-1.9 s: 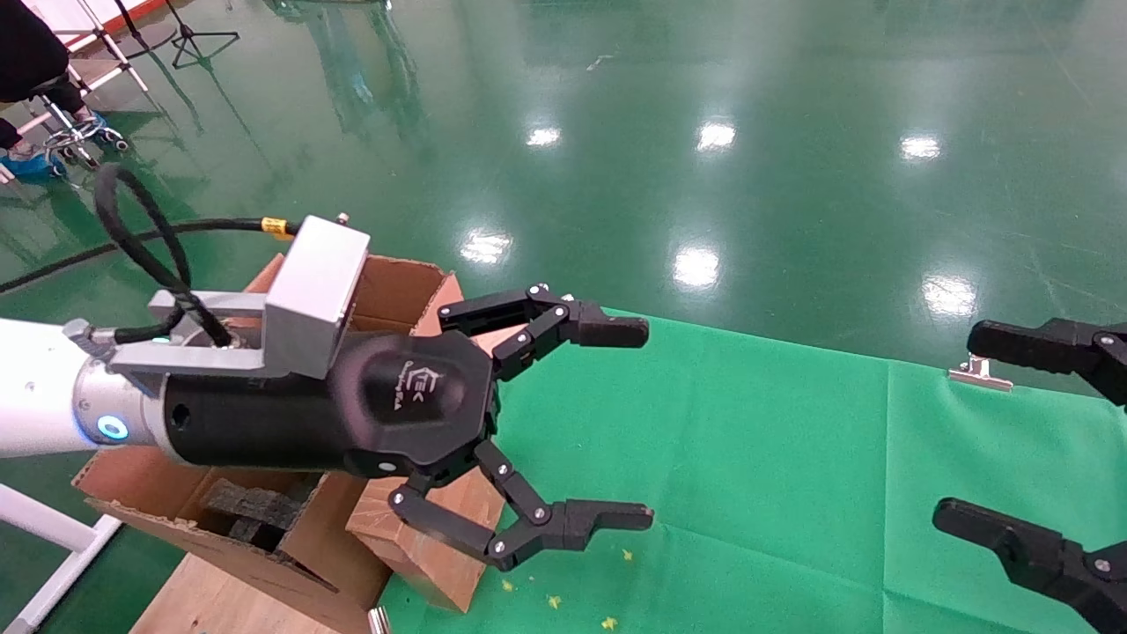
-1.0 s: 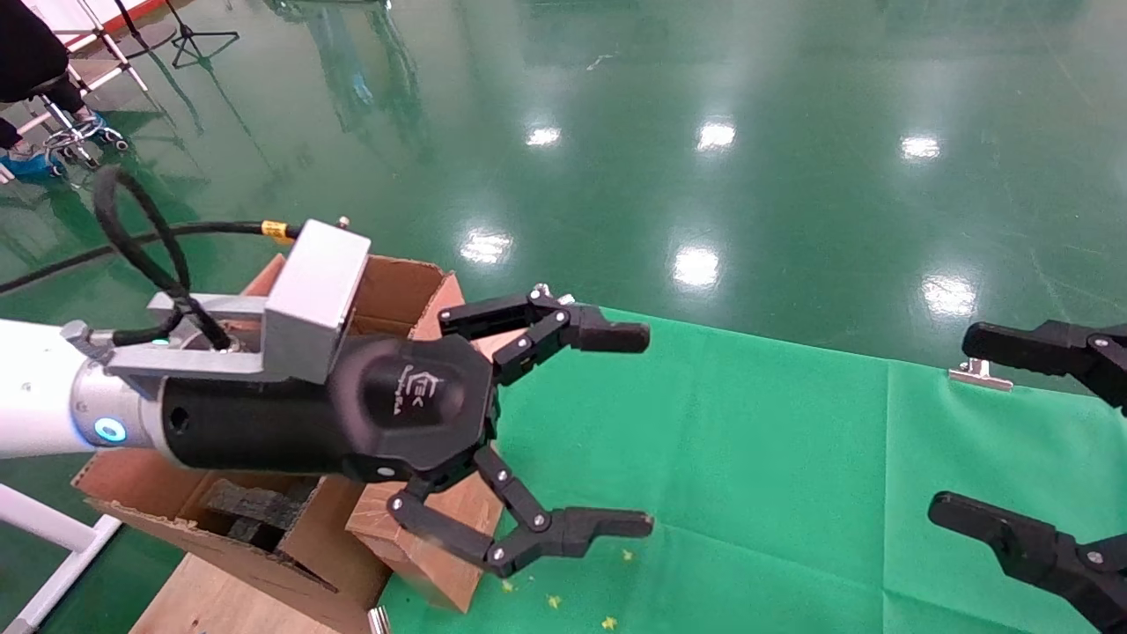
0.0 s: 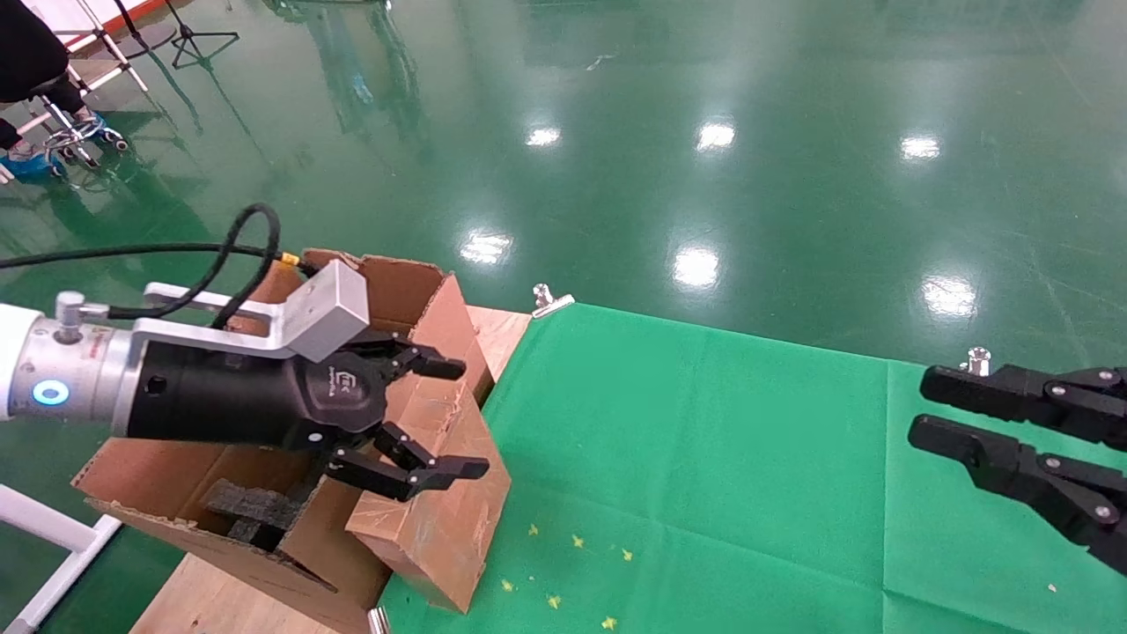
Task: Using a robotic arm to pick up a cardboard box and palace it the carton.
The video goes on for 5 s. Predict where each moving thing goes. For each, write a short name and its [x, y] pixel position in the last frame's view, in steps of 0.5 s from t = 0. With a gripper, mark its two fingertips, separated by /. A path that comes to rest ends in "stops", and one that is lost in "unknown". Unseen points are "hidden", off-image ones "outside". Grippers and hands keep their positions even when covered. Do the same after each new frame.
small taped cardboard box: [431, 491] [431, 491] [431, 491] [431, 491] [432, 492] [433, 495] [451, 366] [294, 194] [210, 296] [189, 321] [195, 337]
robot's left gripper: [479, 453]/[464, 375] [449, 441]/[419, 388] [451, 481]/[415, 435] [450, 495]/[414, 448] [450, 491]/[419, 451] [449, 473]/[431, 452] [424, 303]/[416, 298] [266, 193]/[257, 189] [200, 272]/[190, 269] [178, 307]/[169, 303] [193, 307]/[186, 304]
robot's right gripper: [1101, 487]/[1113, 429] [1100, 462]/[1102, 449] [1100, 460]/[1102, 451] [1101, 461]/[1103, 450] [1101, 481]/[1110, 433] [1118, 527]/outside outside outside stops

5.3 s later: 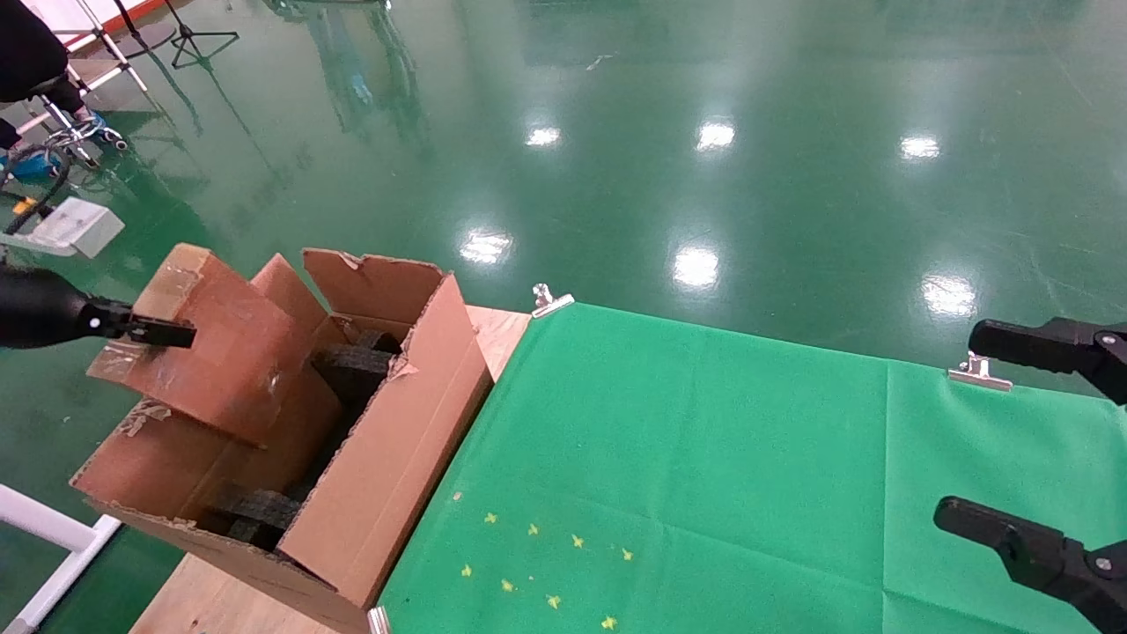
small taped cardboard box: [203, 345] [218, 398] [233, 413] [248, 428] [260, 435] [268, 440] [266, 439] [313, 456] stops
robot's left gripper: [191, 329]/[185, 327] [196, 376]/[190, 374] [217, 401]/[211, 398] [241, 420]/[236, 417] [261, 433]/[257, 431] [269, 437]/[263, 435] [266, 433]/[252, 428] [273, 419]/[238, 407] [307, 326]/[261, 326] [358, 264]/[329, 292] [381, 246]/[352, 263]

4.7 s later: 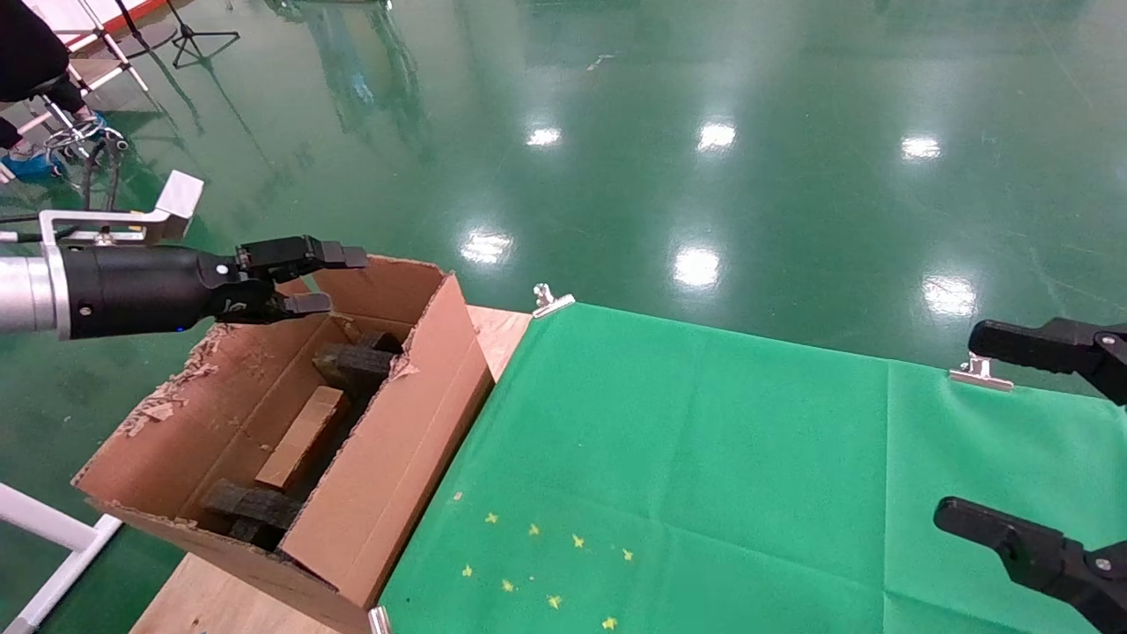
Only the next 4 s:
robot's left gripper: [365, 258]/[337, 285] [402, 239]/[372, 245] [468, 247]/[440, 223] [551, 311]/[530, 243] [633, 474]/[630, 332] [648, 527]/[651, 362] [643, 506]/[643, 350] stops

